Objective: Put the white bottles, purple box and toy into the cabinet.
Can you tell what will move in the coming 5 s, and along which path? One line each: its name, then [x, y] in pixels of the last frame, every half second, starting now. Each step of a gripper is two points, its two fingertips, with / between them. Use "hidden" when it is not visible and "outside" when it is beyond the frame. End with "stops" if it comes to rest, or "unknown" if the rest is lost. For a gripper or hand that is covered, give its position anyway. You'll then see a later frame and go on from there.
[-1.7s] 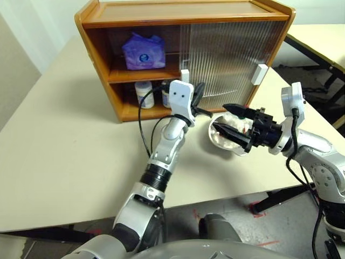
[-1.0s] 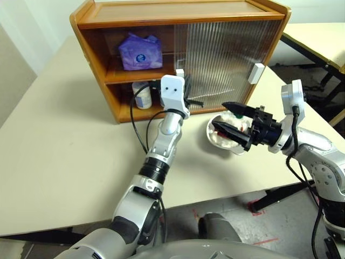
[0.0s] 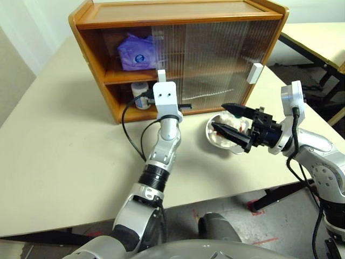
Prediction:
ribbed glass sliding door: [195, 66] [184, 67] [168, 68] [154, 70] [151, 71] [150, 71] [148, 71] stops
ribbed glass sliding door: [223, 65] [224, 65] [224, 65] [228, 66] [231, 66] [231, 66] [229, 66] [230, 65] [228, 65] [226, 65] [206, 66]
left gripper: [165, 82]/[169, 83] [156, 82]/[159, 83] [139, 83]/[143, 83] [127, 83]/[132, 83] [137, 78]/[150, 77] [153, 74]/[171, 79] [162, 79]/[178, 92] [169, 84]/[184, 103] stops
right gripper: [211, 124]/[222, 105] [209, 124]/[219, 106] [207, 124]/[216, 106] [206, 124]/[215, 106] [204, 124]/[212, 105] [220, 110]/[227, 96] [247, 88]/[252, 81] [271, 71]/[273, 69] [268, 70]/[271, 68] [265, 70]/[268, 68] [244, 76]/[246, 74]

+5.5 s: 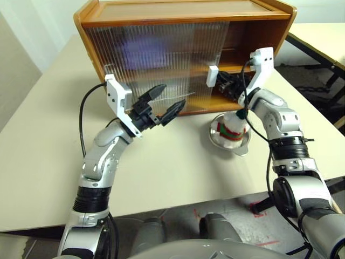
ribbed glass sliding door: [178, 67] [157, 68] [160, 67] [160, 67] [157, 68] stops
white plush toy with green hat: [233, 129] [233, 129] [234, 129] [234, 129] [232, 128] [231, 128] [232, 127] [235, 117] [241, 77] [240, 61] [234, 51]
right gripper: [217, 74]/[219, 72] [197, 76]/[198, 73] [211, 69]/[214, 66] [225, 87]/[246, 77] [228, 102]/[246, 94] [226, 118]/[244, 111] [223, 128]/[242, 125] [234, 116]/[241, 114] [243, 76]/[249, 73] [242, 58]/[248, 56] [236, 49]/[242, 46]

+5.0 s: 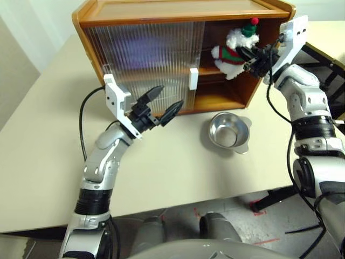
white plush toy with green hat: [234, 51] [232, 48] [230, 46] [229, 44] [227, 45] [226, 47] stops
right gripper: [236, 49]/[242, 46] [229, 47]/[241, 43] [223, 47]/[242, 40] [222, 52]/[244, 43] [237, 75]/[251, 67] [252, 98]/[257, 90] [256, 127]/[259, 116] [248, 150]/[253, 138] [243, 155]/[246, 141] [242, 153]/[244, 143] [243, 150]/[245, 144]

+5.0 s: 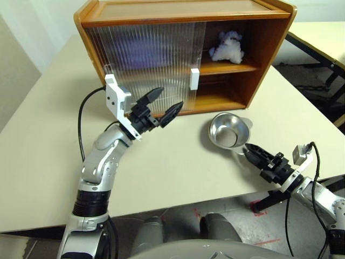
ribbed glass sliding door: [146, 70] [146, 70] [146, 70] [148, 69] [150, 69] [156, 68] [161, 67] [165, 67] [165, 67] [164, 68] [162, 68]
ribbed glass sliding door: [158, 69] [158, 69] [158, 69] [161, 67] [164, 67] [168, 66] [173, 66] [177, 66] [176, 66] [175, 66] [174, 66]
white plush toy with green hat: [227, 48] [226, 50] [227, 49] [231, 47] [234, 47] [240, 47] [246, 49] [251, 49] [251, 49] [249, 49] [247, 49]
steel bowl with handles: [230, 132] [225, 128] [234, 115] [229, 94] [225, 92] [222, 86] [226, 87] [230, 91] stops
left gripper: [164, 87]/[183, 101] [163, 86]/[182, 100] [164, 85]/[184, 99] [162, 84]/[182, 98] [156, 83]/[177, 98] [151, 85]/[172, 99] [149, 85]/[171, 99] [148, 85]/[170, 99] [149, 84]/[171, 98] [152, 84]/[174, 98] [155, 83]/[177, 97]
right gripper: [243, 150]/[245, 144] [240, 141]/[241, 138] [249, 130]/[250, 126] [239, 107]/[240, 104] [234, 103]/[236, 100] [227, 96]/[230, 93] [230, 97]/[232, 93] [231, 100]/[233, 97] [234, 102]/[237, 98] [236, 101]/[239, 97] [238, 100]/[241, 96]

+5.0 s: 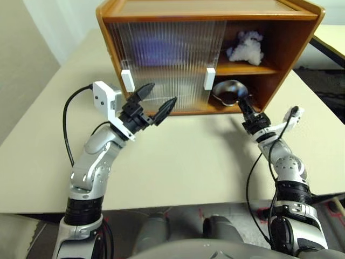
ribbed glass sliding door: [162, 68] [160, 68] [161, 68] [161, 69] [161, 69] [161, 69] [161, 69] [161, 69] [159, 69] [156, 69] [151, 70]
ribbed glass sliding door: [174, 66] [172, 67] [172, 67] [172, 67] [174, 67] [185, 67] [201, 67] [223, 67] [238, 67] [238, 66] [233, 66]
white plush toy with green hat: [247, 49] [244, 49] [244, 49] [244, 50] [244, 50] [244, 50] [244, 50] [243, 50] [240, 51] [237, 50] [232, 50]
steel bowl with handles: [230, 92] [228, 92] [228, 93] [228, 93] [228, 93] [228, 93] [228, 93] [228, 93] [227, 92] [224, 92] [220, 91]
left gripper: [155, 83]/[177, 97] [155, 83]/[177, 97] [155, 83]/[177, 96] [155, 83]/[177, 96] [155, 82]/[177, 95] [157, 83]/[179, 96] [158, 85]/[180, 98] [159, 85]/[180, 98] [159, 84]/[180, 98] [145, 92]/[167, 102] [121, 104]/[144, 108]
right gripper: [238, 100]/[241, 96] [217, 98]/[220, 95] [203, 89]/[205, 87] [188, 80]/[191, 79] [199, 75]/[202, 74] [213, 72]/[216, 71] [230, 70]/[233, 69] [254, 70]/[256, 69] [265, 70]/[268, 70] [262, 82]/[270, 81] [257, 98]/[272, 96]

